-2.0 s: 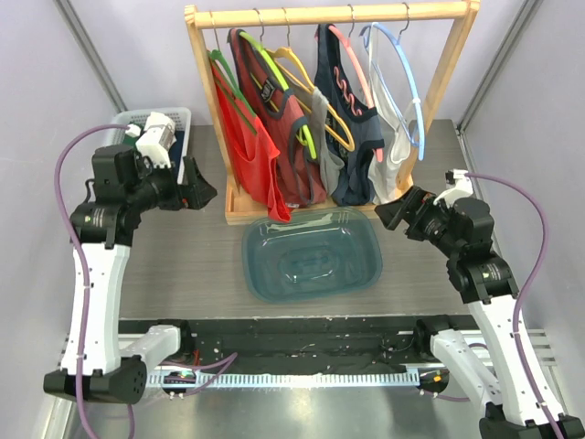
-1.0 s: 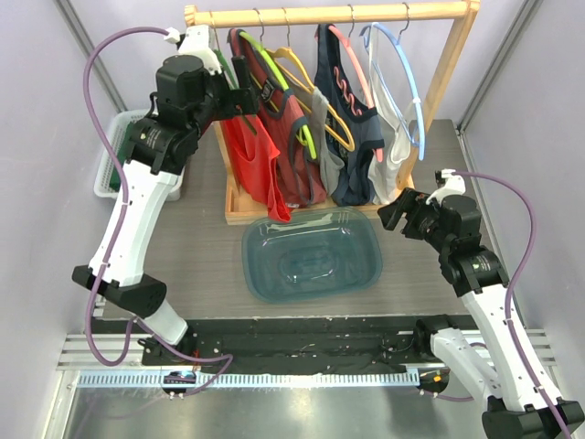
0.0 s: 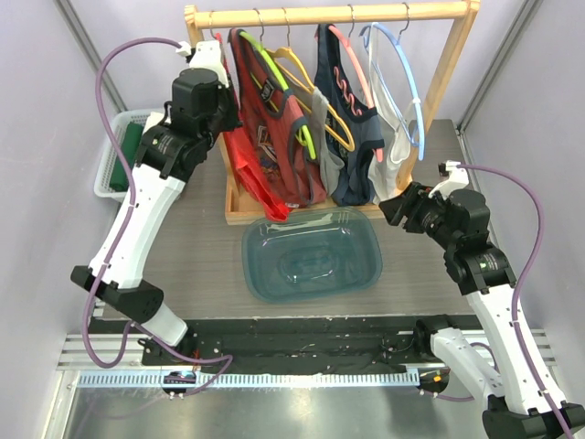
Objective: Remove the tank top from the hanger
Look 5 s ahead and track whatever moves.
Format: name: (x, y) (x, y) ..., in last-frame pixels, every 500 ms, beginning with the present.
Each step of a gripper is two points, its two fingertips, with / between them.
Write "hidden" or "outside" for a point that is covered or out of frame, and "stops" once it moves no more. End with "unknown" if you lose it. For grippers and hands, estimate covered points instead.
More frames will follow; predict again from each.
red tank top: (247, 146) (245, 139) (242, 133) (225, 148) (208, 164) (210, 224) (211, 259) stops
dark green hanger: (222, 75) (222, 70) (221, 67) (207, 96) (192, 126) (201, 232) (208, 296) (210, 299) stops
robot's left gripper: (229, 107)/(236, 106) (231, 108)/(232, 108) (221, 93)/(222, 93) (205, 134)/(206, 134) (160, 173)/(162, 173) (102, 161)/(110, 166) (173, 174)/(203, 208) (208, 251)/(223, 286) (217, 249)/(230, 280) (217, 239)/(233, 268) (215, 231)/(233, 261)
robot's right gripper: (382, 204)/(401, 207) (386, 203)/(397, 205) (386, 204)/(397, 205) (386, 201)/(396, 203) (386, 200)/(397, 202) (386, 200)/(397, 202) (385, 200)/(398, 202) (382, 201)/(401, 204) (334, 233)/(346, 231) (279, 279)/(290, 273) (273, 274)/(281, 272)

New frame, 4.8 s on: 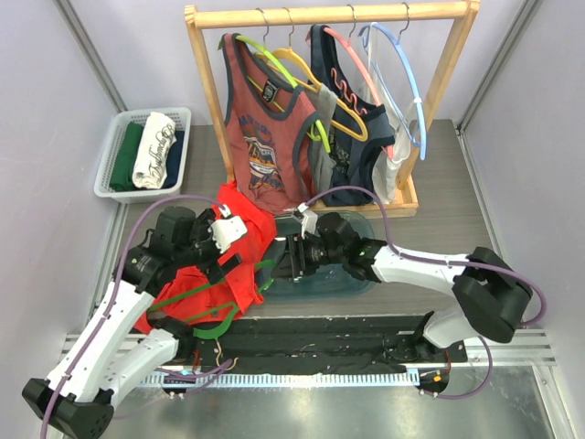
red tank top: (212, 259) (211, 258) (214, 254) (226, 243) (238, 232) (241, 232) (245, 231) (244, 235) (243, 240) (241, 241) (245, 231)
dark green hanger: (212, 301) (211, 300) (216, 289) (233, 256) (250, 224) (254, 224) (253, 226) (241, 213) (228, 207) (226, 224) (233, 201)
robot's left gripper: (216, 236)/(233, 266) (214, 230)/(232, 260) (212, 227)/(231, 258) (188, 185)/(215, 227) (205, 238)/(218, 273) (205, 227)/(219, 259) (214, 225)/(225, 254) (231, 217)/(236, 229) (220, 196)/(224, 211) (220, 228)/(220, 230) (216, 207)/(217, 208)
robot's right gripper: (273, 275)/(283, 271) (269, 271)/(276, 270) (267, 262)/(267, 262) (310, 199)/(310, 200) (324, 195)/(324, 196) (328, 203)/(328, 204) (330, 204)/(330, 205) (331, 203)/(331, 204) (326, 199)/(326, 200) (323, 172)/(326, 189) (335, 191)/(341, 206)

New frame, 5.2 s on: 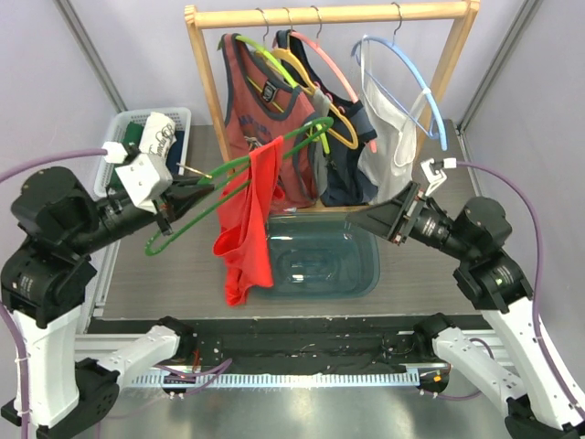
red tank top: (249, 224) (263, 186) (277, 148) (279, 142) (258, 202) (290, 184) (306, 169) (306, 169) (308, 181) (310, 200) (314, 220)
dark green hanger: (236, 182) (247, 128) (259, 73) (215, 45) (215, 39) (250, 38) (261, 40) (260, 43) (265, 70) (274, 116) (279, 158)
robot's left gripper: (215, 181)/(215, 182) (210, 138)/(211, 140) (214, 72)/(215, 74) (163, 45)/(164, 48) (128, 53)/(129, 56) (232, 17)/(233, 19) (228, 25)/(229, 27) (227, 31)/(227, 34) (212, 36)/(213, 39) (242, 101)/(243, 103) (257, 143)/(258, 144)
robot's right gripper: (348, 214)/(355, 219) (349, 229)/(364, 228) (352, 224)/(374, 219) (342, 213)/(360, 201) (314, 224)/(328, 206) (323, 229)/(326, 199) (315, 240)/(325, 217) (313, 267)/(315, 264) (324, 200)/(325, 199) (326, 226)/(327, 225) (329, 229)/(350, 220)

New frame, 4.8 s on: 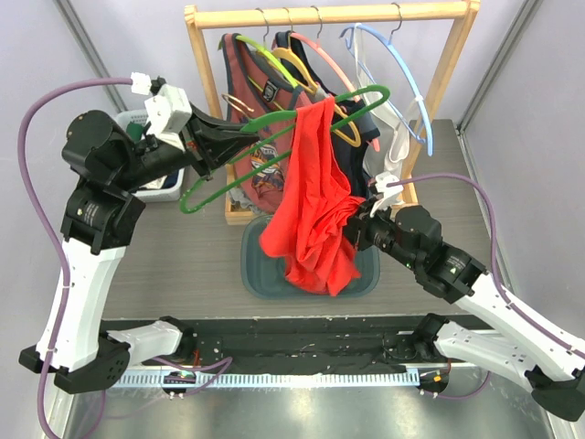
red tank top: (312, 212) (317, 233) (320, 240) (322, 241) (322, 242) (322, 244) (324, 244) (332, 238) (334, 241) (329, 250) (326, 255)
dark green hanger: (280, 145) (277, 182) (280, 197) (282, 201) (280, 201) (281, 203) (284, 206) (275, 211) (262, 221) (233, 203) (234, 216)
robot's left gripper: (257, 132)/(258, 133) (262, 171)/(262, 172) (270, 187)/(271, 188) (270, 185)/(271, 186) (269, 186)/(270, 187) (270, 188)/(271, 189) (272, 190)/(273, 191) (269, 193)/(269, 194) (253, 212)/(253, 213) (214, 186)/(215, 187) (235, 204)/(235, 206)
robot's right gripper: (338, 221)/(338, 220) (331, 242)/(360, 228) (332, 202)/(351, 184) (321, 208)/(338, 193) (315, 205)/(330, 193) (311, 197)/(312, 197) (334, 193)/(335, 193) (370, 181)/(370, 181) (377, 182)/(377, 182) (343, 199)/(343, 199) (317, 258)/(341, 245)

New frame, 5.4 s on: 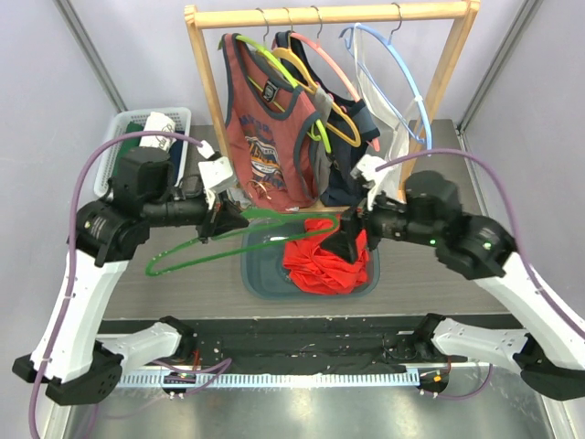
dark green hanger: (247, 238) (259, 260) (262, 263) (267, 254) (274, 241) (290, 248) (306, 256) (312, 254) (300, 244) (258, 239) (198, 195)
robot's left gripper: (249, 221)/(249, 222) (257, 242)/(257, 243) (260, 245)/(260, 246) (261, 239)/(261, 241) (253, 225)/(252, 265) (239, 229)/(242, 274) (243, 234)/(245, 269) (249, 246)/(249, 248) (248, 238)/(248, 240) (222, 238)/(222, 241) (162, 208)/(164, 209)
robot's right gripper: (322, 243)/(342, 216) (309, 258)/(318, 227) (298, 261)/(301, 233) (296, 250)/(296, 249) (308, 241)/(308, 239) (325, 251)/(325, 249) (342, 256)/(343, 254) (345, 249)/(346, 247) (344, 228)/(366, 198) (381, 214)/(411, 186) (391, 203)/(424, 182)

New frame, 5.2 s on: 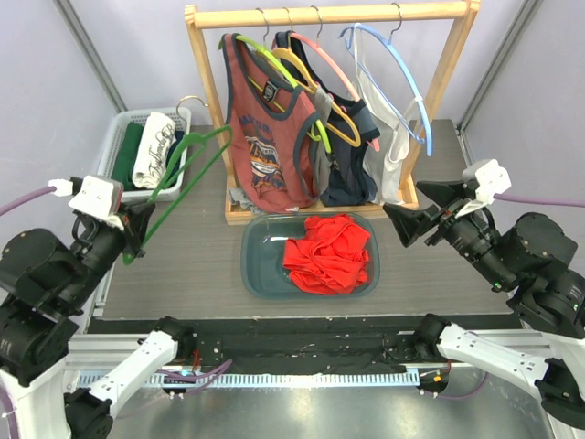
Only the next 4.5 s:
dark green hanger: (179, 181) (197, 151) (215, 121) (233, 91) (249, 89) (224, 82) (217, 77) (222, 72) (212, 77) (199, 90)
robot's left gripper: (154, 198)/(156, 199) (173, 156)/(175, 156) (185, 119)/(187, 119) (218, 99)/(219, 99) (238, 100)/(240, 101) (189, 91)/(191, 91) (194, 93)/(195, 93) (201, 90)/(203, 91) (193, 95)/(195, 95) (179, 107)/(181, 107)
robot's right gripper: (383, 202)/(415, 182) (372, 208)/(400, 187) (369, 211)/(395, 189) (364, 208)/(389, 187) (365, 205)/(390, 184) (364, 207)/(388, 186) (375, 212)/(399, 192) (378, 214)/(402, 193) stops

